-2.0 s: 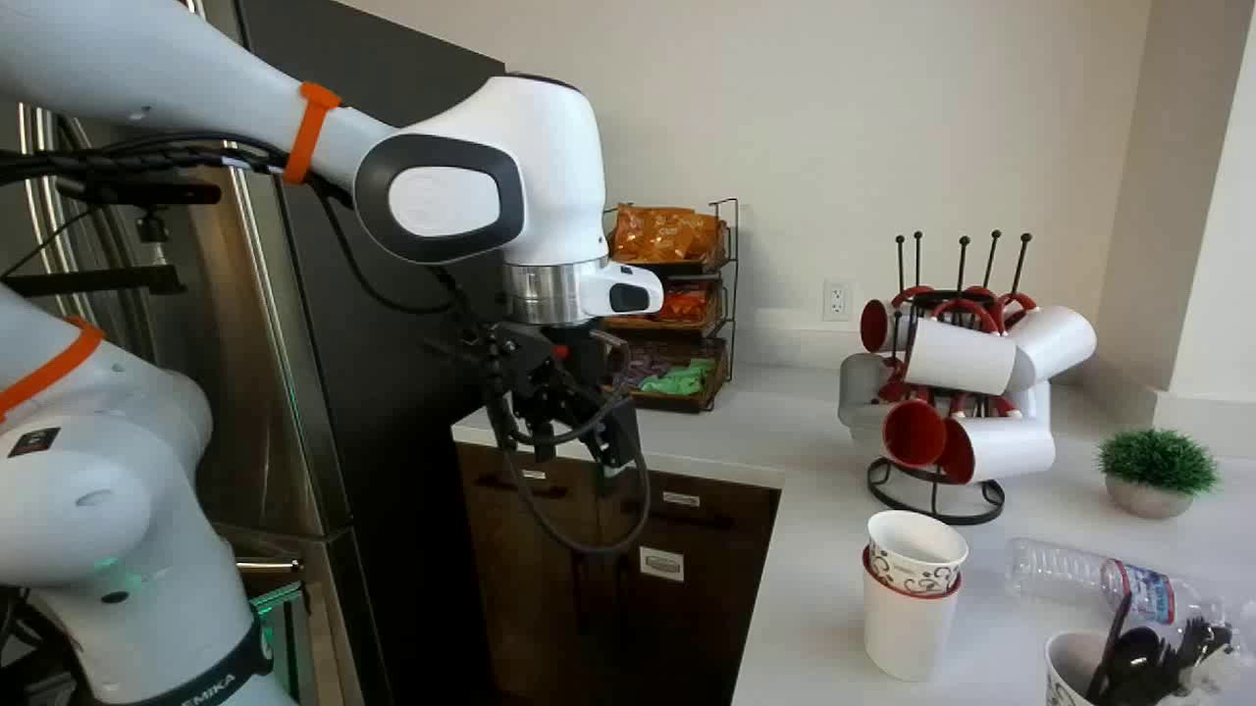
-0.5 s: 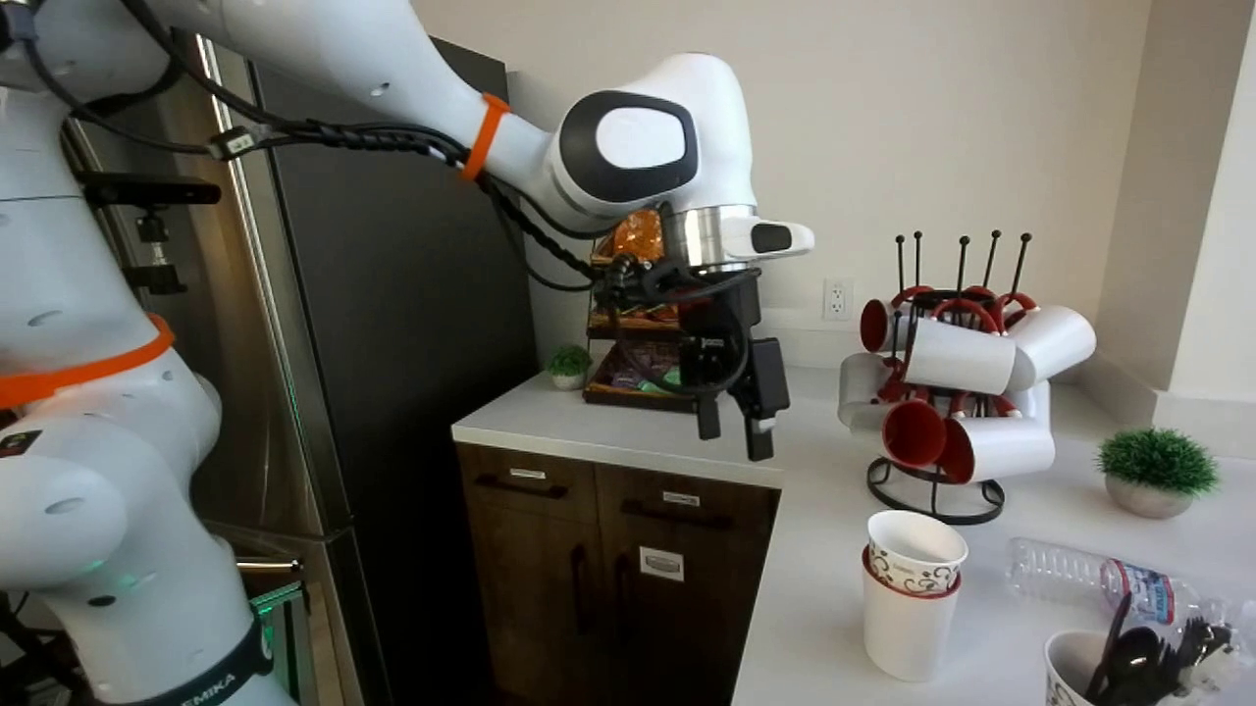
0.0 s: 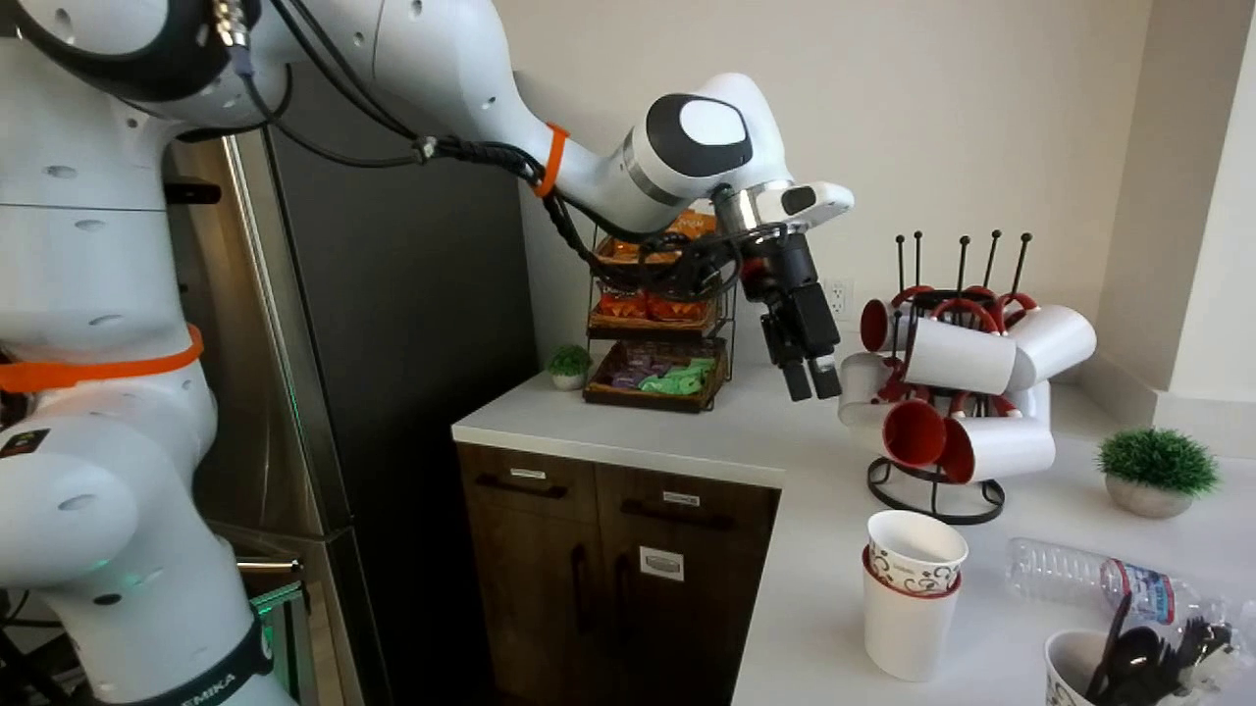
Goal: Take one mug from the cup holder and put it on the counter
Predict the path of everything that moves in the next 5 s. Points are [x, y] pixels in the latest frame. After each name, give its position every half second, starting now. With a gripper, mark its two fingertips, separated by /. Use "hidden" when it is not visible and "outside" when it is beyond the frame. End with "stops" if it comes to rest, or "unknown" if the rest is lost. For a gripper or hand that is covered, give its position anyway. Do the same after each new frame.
gripper: [833, 396]/[806, 400] [849, 335]/[842, 359] [874, 325]/[858, 349] [916, 321]/[873, 346] [923, 319]/[876, 348] [943, 301]/[898, 340] [948, 295]/[910, 335] [948, 299]/[914, 340] [949, 309]/[920, 347] [953, 317]/[935, 343] [951, 317]/[938, 337]

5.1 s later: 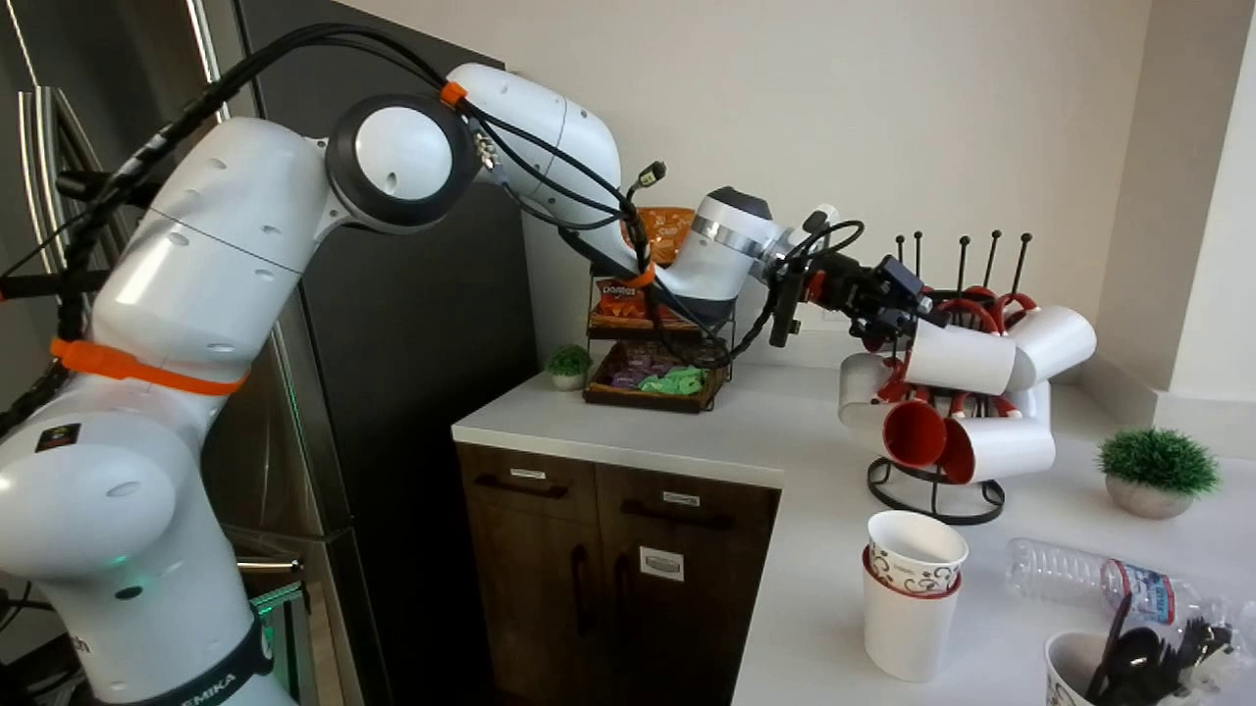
white mug with red interior: [960, 353] [960, 353] [960, 353] [960, 353] [960, 353] [960, 353] [960, 349] [962, 338] [967, 318] [972, 292] [975, 258]
gripper: [949, 318]/[938, 336] [942, 322]/[935, 333] [940, 322]/[932, 335] [937, 327]/[930, 338] [938, 328]/[935, 332] [938, 327]/[935, 331] [938, 323]/[936, 328] [940, 310]/[938, 315] [946, 283]/[943, 289] [952, 253]/[950, 260] [961, 222]/[958, 229]

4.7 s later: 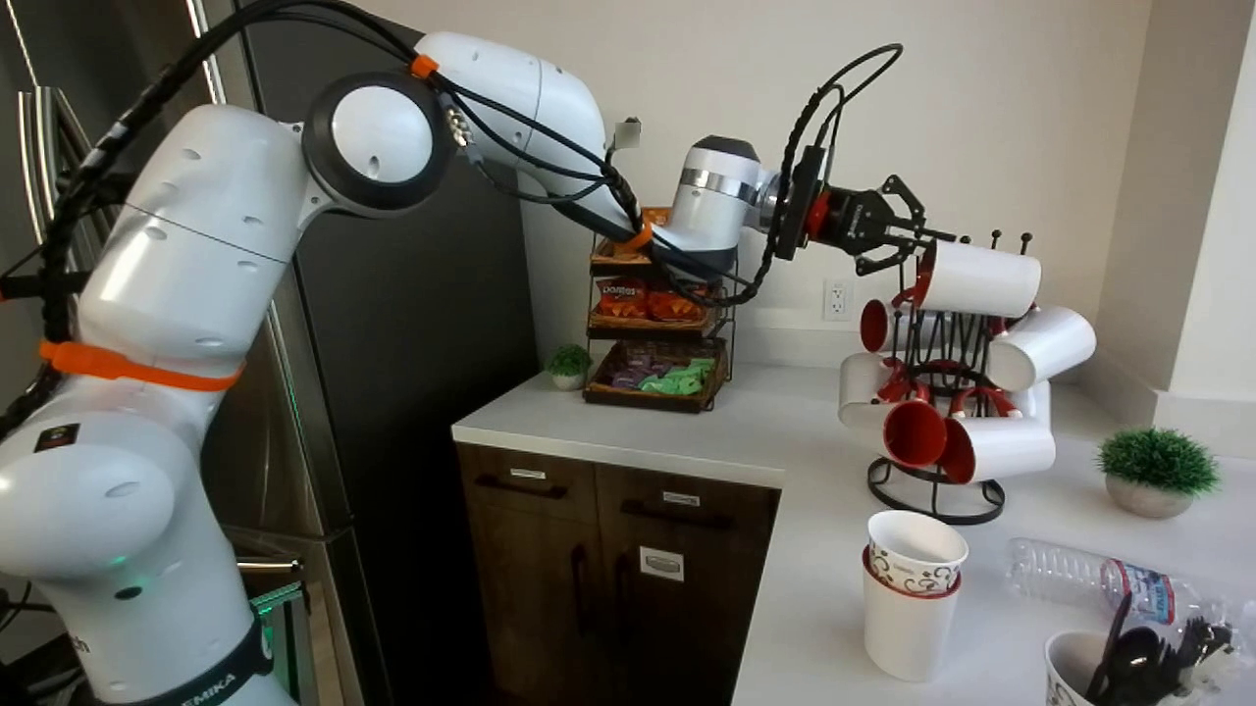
white mug with red interior: [975, 278] [975, 240] [975, 202] [934, 187] [849, 233] [766, 305] [728, 354] [685, 397] [624, 479] [591, 572] [593, 610]
gripper: [956, 237]/[953, 244] [963, 208]/[961, 216] [958, 159]/[955, 167] [929, 141]/[924, 148] [851, 193]/[846, 197] [774, 281]/[768, 281] [730, 347]/[726, 345] [696, 385]/[692, 382] [620, 479]/[619, 473] [565, 593]/[568, 583] [572, 626]/[574, 615]

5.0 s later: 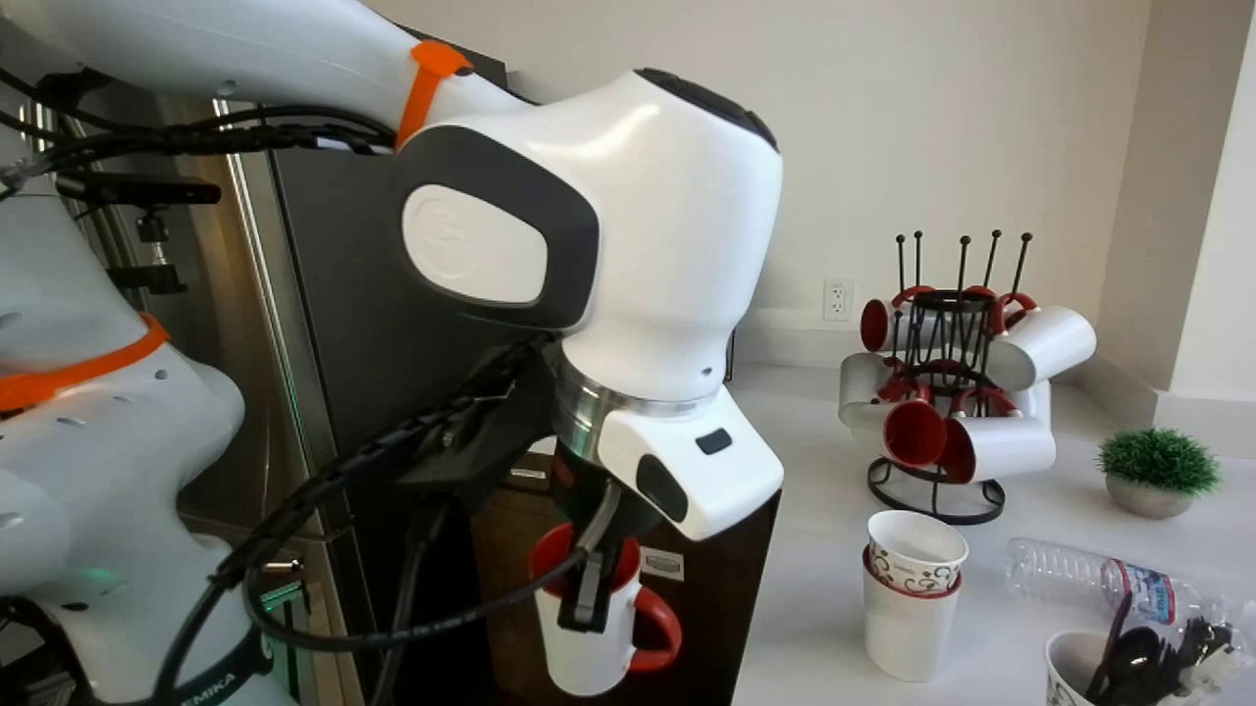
white mug with red interior: [593, 610] [681, 698] hidden hidden [870, 704] [891, 695] [902, 693] [903, 697] [905, 700] [912, 703] [917, 704]
gripper: [572, 626]/[574, 615] outside outside outside outside outside outside outside outside outside outside

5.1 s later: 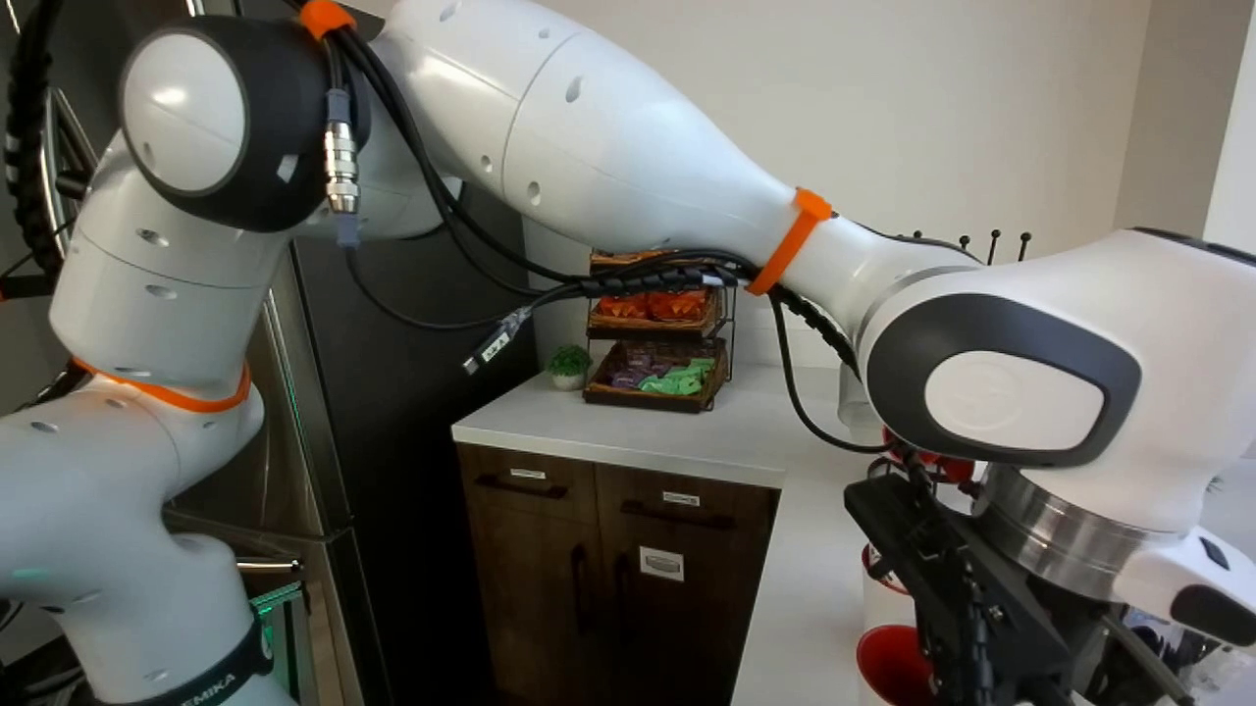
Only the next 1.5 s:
gripper: outside outside/[928, 669] [974, 504]/[887, 441] [787, 308]/[735, 296]

